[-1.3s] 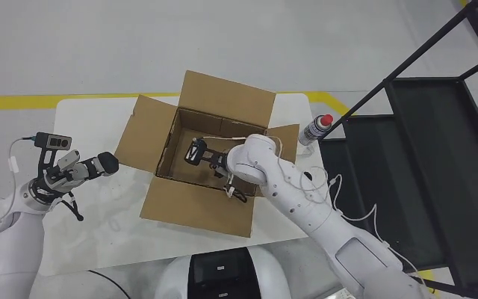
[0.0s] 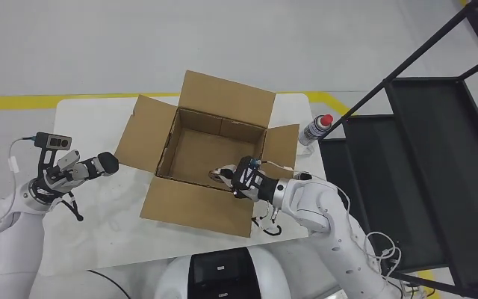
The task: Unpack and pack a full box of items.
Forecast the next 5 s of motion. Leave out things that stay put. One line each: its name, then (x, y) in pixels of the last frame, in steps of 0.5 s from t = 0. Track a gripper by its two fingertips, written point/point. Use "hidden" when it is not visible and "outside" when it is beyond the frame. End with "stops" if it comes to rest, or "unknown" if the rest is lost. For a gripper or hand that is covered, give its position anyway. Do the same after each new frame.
round metal flange: (217, 175) (249, 181) (281, 188) (312, 194) (308, 199) (305, 203) (299, 205) (293, 204) (290, 206) (292, 206) (295, 206)
robot's right gripper: (219, 175)/(219, 174) (236, 174)/(237, 173) (302, 168)/(302, 168) (319, 191)/(319, 190) (319, 191)/(319, 190) (315, 198)/(315, 198) (304, 201)/(304, 201) (298, 201)/(298, 201) (294, 202)/(295, 202) (303, 196)/(304, 203) (326, 191)/(323, 198)

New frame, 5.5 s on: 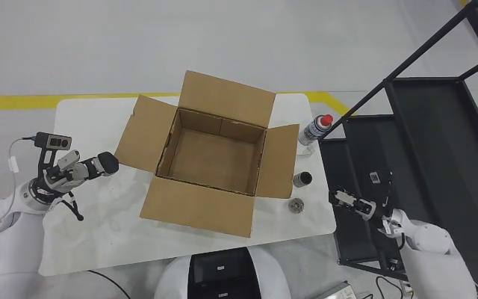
round metal flange: (297, 206) (297, 206) (297, 206) (297, 206) (297, 206) (296, 206) (293, 206) (295, 211) (301, 211) (306, 209) (303, 198)
robot's right gripper: (337, 194)/(329, 193) (327, 196)/(335, 181) (292, 217)/(317, 187) (285, 221)/(310, 191) (282, 221)/(306, 193) (285, 221)/(309, 194) (286, 216)/(305, 195) (288, 212)/(299, 199) (292, 219)/(304, 203) (294, 217)/(309, 199) (294, 216)/(308, 198)

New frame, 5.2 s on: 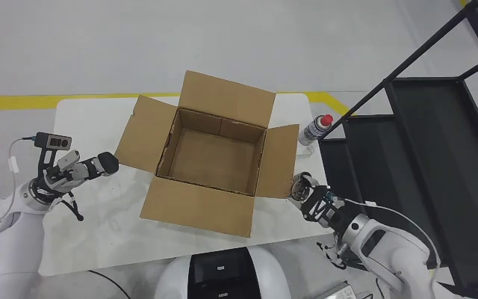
round metal flange: (300, 190) (272, 170) hidden hidden hidden hidden (216, 164) hidden (216, 164) stops
robot's right gripper: (287, 197)/(302, 178) (259, 178)/(274, 158) (251, 174)/(265, 153) (221, 155)/(231, 136) (214, 163)/(223, 146) (211, 167)/(219, 151) (205, 173)/(220, 145) (190, 179)/(207, 134) (228, 180)/(259, 133) (279, 187)/(309, 147) (276, 189)/(305, 147)

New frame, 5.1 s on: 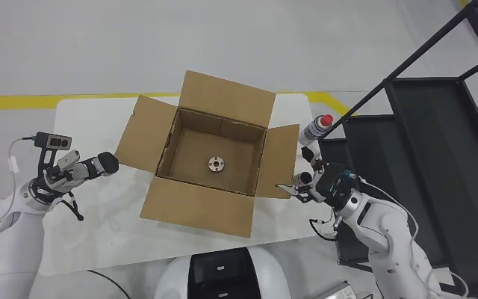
short metal tube: (302, 179) (302, 179) (302, 179) (302, 179) (302, 179) (302, 179) (302, 179) (302, 179) (302, 179) (302, 177) (320, 173)
robot's right gripper: (276, 189)/(305, 147) (309, 183)/(339, 151) (301, 188)/(329, 157) (301, 188)/(329, 157) (301, 188)/(329, 157) (301, 188)/(329, 157) (301, 188)/(329, 157) (299, 190)/(324, 162) (293, 187)/(317, 163) (292, 186)/(311, 168) (309, 176)/(318, 166)

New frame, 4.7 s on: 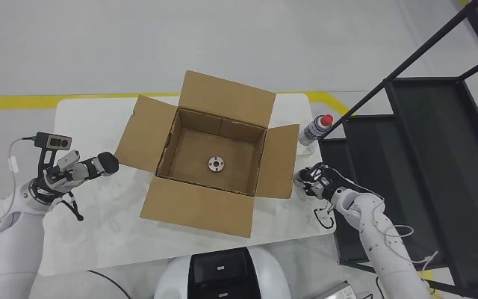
short metal tube: (302, 176) (331, 170) (315, 153) (287, 143) (251, 136) (228, 137) (209, 139) (190, 140) (187, 142) (191, 146) (192, 148)
robot's right gripper: (294, 181)/(305, 171) (322, 174)/(332, 163) (310, 157)/(322, 142) (269, 155)/(277, 138) (234, 145)/(242, 129) (234, 145)/(242, 129) (207, 149)/(213, 134) (180, 156)/(184, 141) (180, 151)/(187, 138) (183, 158)/(195, 134) (170, 157)/(180, 118)

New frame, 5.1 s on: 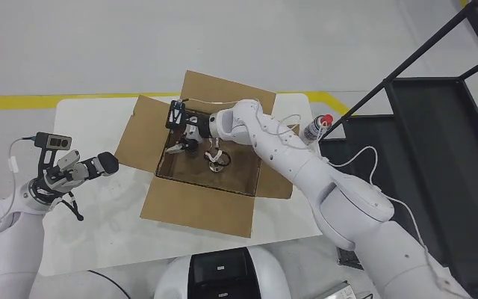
spray can with red cap: (315, 129) (315, 129) (315, 129) (315, 129) (315, 129) (315, 129) (315, 129) (315, 129) (315, 129) (320, 125) (348, 109)
robot's right gripper: (168, 155)/(177, 114) (214, 173)/(225, 123) (297, 163)/(324, 122) (318, 164)/(348, 128) (318, 151)/(353, 118) (313, 152)/(343, 127) (311, 148)/(342, 131) (307, 140)/(338, 125) (302, 133)/(333, 120) (306, 126)/(323, 120) (323, 101)/(343, 92)

